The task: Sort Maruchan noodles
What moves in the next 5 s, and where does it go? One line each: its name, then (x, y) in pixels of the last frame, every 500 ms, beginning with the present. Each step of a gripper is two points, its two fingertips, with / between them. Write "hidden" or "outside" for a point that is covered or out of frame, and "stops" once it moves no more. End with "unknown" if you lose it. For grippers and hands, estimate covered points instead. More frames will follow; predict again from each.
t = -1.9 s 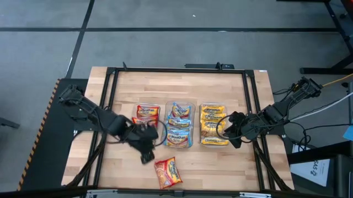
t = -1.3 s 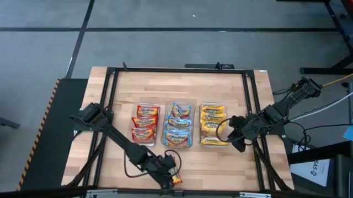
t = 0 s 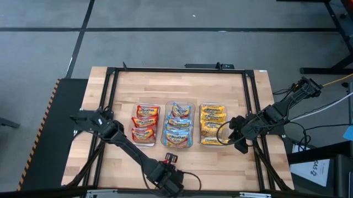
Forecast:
red Maruchan noodle packet: (168, 172) (168, 172) (169, 171) (170, 169) (171, 165) (167, 151) (158, 141) (144, 136) (143, 136) (142, 138) (143, 140)
robot's left gripper: (172, 171)/(171, 175) (170, 175)/(169, 178) (171, 171)/(171, 171) (176, 170)/(176, 170) (171, 167)/(171, 167) (166, 150)/(166, 150) (157, 140)/(157, 140) (140, 130)/(140, 130) (141, 133)/(141, 133) (143, 140)/(143, 140) (146, 144)/(146, 145)

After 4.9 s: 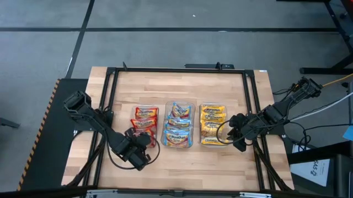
robot's left gripper: (145, 144)/(145, 144) (146, 142)/(146, 143) (136, 133)/(136, 134) (127, 123)/(127, 124) (127, 123)/(127, 124) (127, 123)/(127, 124) (127, 123)/(127, 124) (128, 124)/(128, 124) (139, 130)/(139, 130) (138, 122)/(138, 122) (138, 122)/(138, 122)
robot's right gripper: (227, 139)/(228, 135) (227, 139)/(228, 135) (225, 128)/(224, 124) (225, 117)/(226, 113) (220, 132)/(219, 127) (226, 130)/(224, 126) (222, 122)/(221, 118) stops

